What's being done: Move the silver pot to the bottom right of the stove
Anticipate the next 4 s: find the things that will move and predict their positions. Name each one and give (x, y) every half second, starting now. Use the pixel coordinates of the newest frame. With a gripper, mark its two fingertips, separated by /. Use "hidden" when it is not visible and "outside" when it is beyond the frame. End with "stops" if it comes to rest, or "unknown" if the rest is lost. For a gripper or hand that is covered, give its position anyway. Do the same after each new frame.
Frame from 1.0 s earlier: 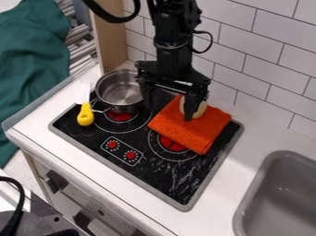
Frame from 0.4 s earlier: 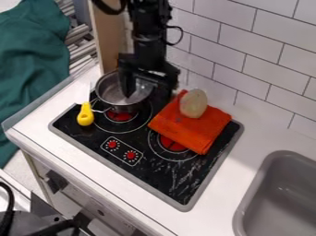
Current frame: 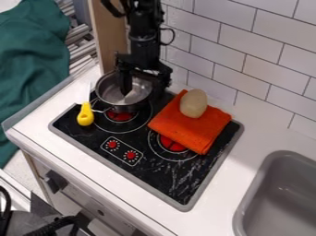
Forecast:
silver pot: (123, 92) (123, 93) (114, 98) (101, 113) (102, 129) (123, 146) (145, 162) (155, 168) (158, 168)
black robot gripper: (124, 96)/(157, 102) (130, 108)/(147, 113) (130, 112)/(136, 114) (125, 129)/(133, 131) (130, 146)/(139, 149) (150, 164)/(159, 167) (170, 181)/(179, 184) (179, 188)/(188, 192) (175, 177)/(196, 185)

